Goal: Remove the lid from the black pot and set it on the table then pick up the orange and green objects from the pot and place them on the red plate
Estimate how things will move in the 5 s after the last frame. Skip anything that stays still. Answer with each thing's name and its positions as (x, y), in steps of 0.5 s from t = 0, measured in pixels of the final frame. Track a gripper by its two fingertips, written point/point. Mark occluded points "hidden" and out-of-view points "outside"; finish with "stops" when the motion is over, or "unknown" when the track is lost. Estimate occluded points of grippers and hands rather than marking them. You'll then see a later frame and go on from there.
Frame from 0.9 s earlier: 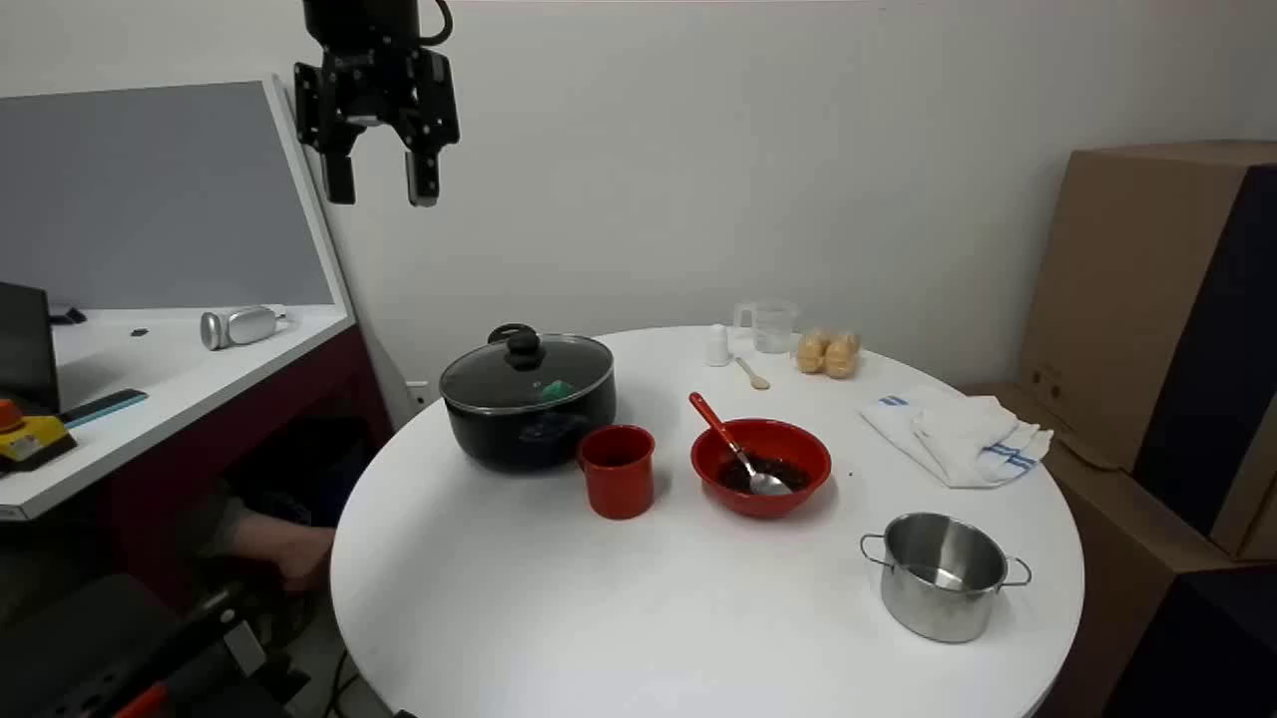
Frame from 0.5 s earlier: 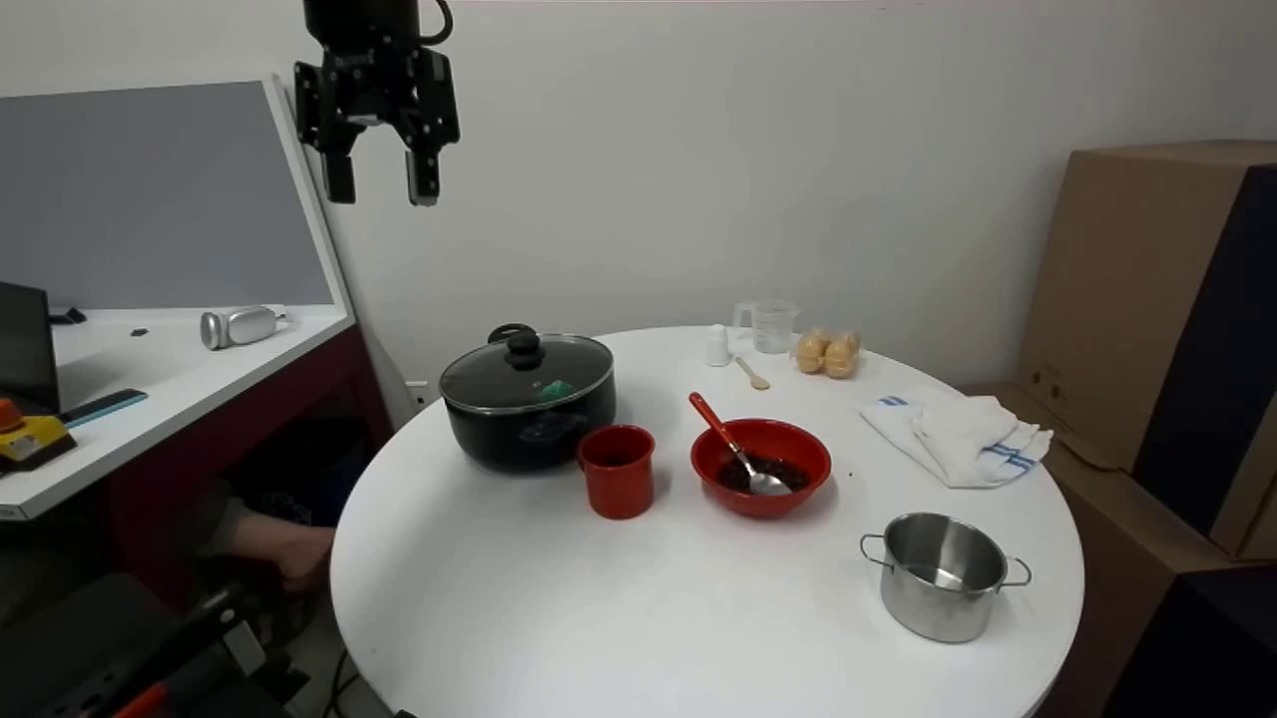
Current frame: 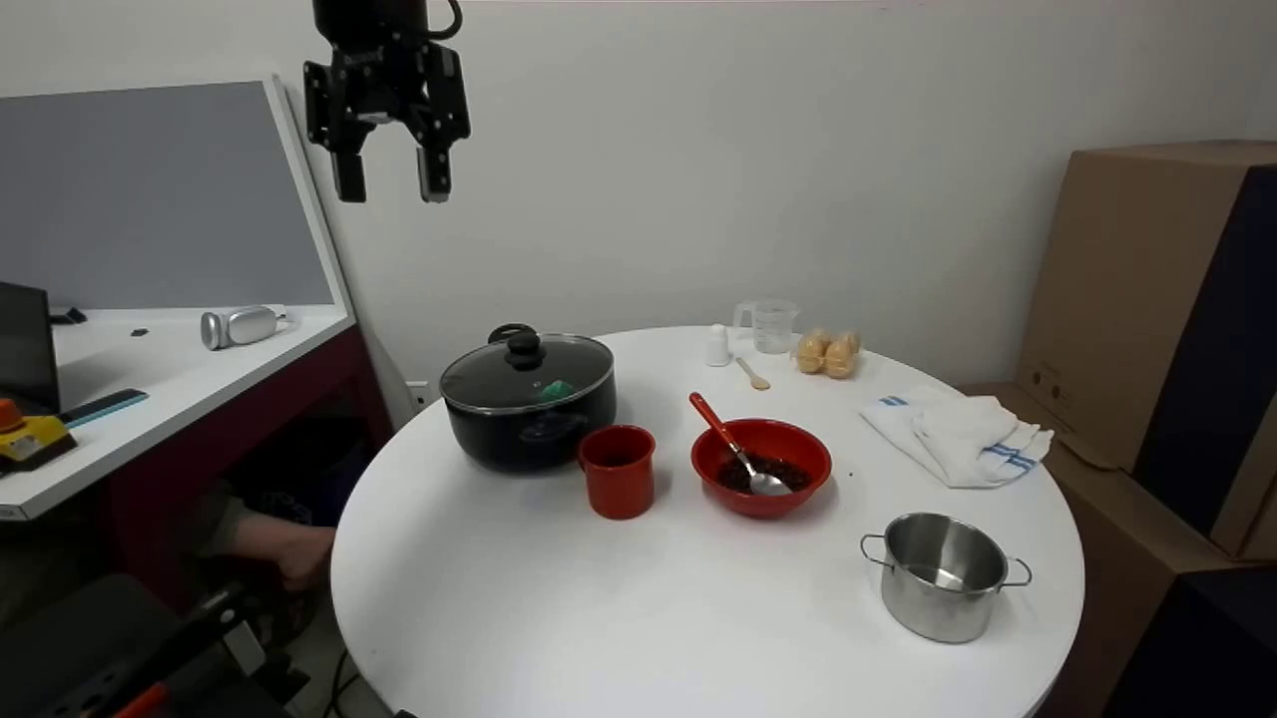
gripper: (438, 202)/(362, 204) (598, 147)/(531, 162) (583, 225)/(526, 218) (552, 293)/(496, 278) (537, 312)/(480, 305) (555, 310)/(497, 313) (561, 311)/(505, 316) (556, 315)/(501, 319) (549, 325)/(494, 329) (555, 342)/(509, 347) (548, 343)/(519, 348)

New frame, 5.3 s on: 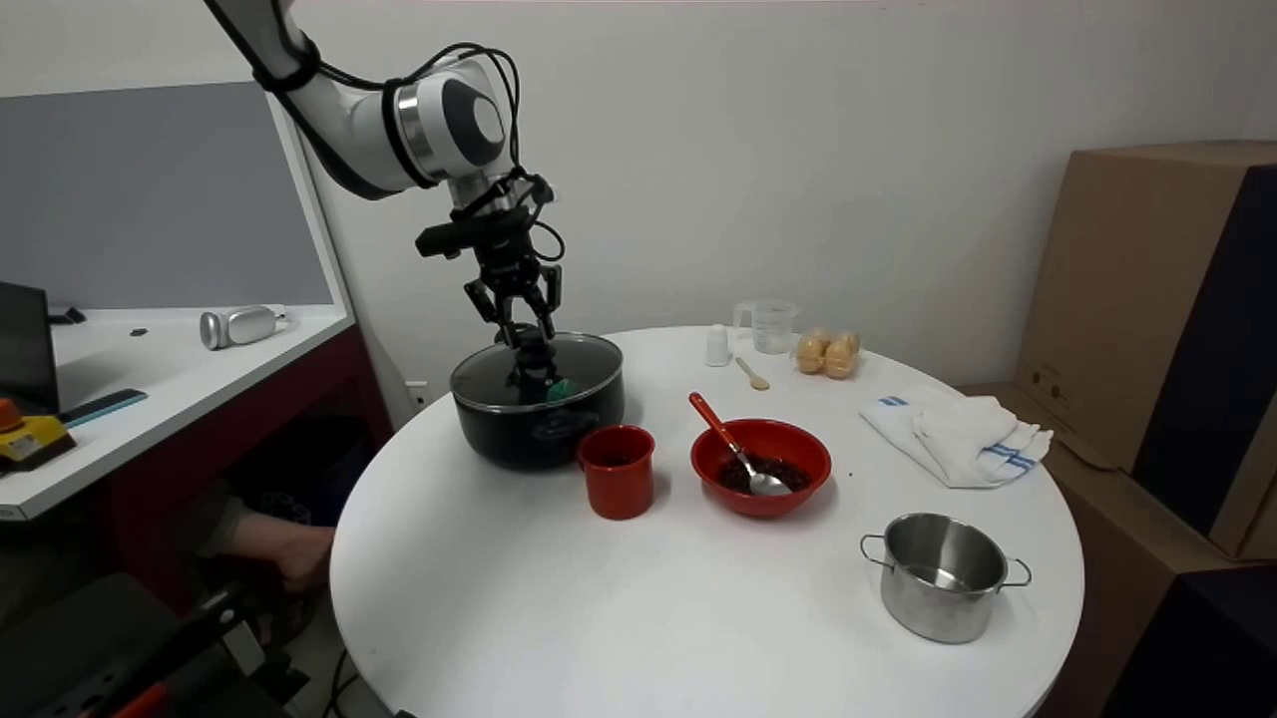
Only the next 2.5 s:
glass lid with black knob: (537, 369) (557, 372) (577, 375) (577, 388) (537, 473) (511, 582)
gripper: (548, 342)/(519, 347) (560, 313)/(531, 317) (587, 311)/(557, 315) (599, 344)/(573, 345) (525, 417)/(509, 408) (509, 552)/(505, 525)

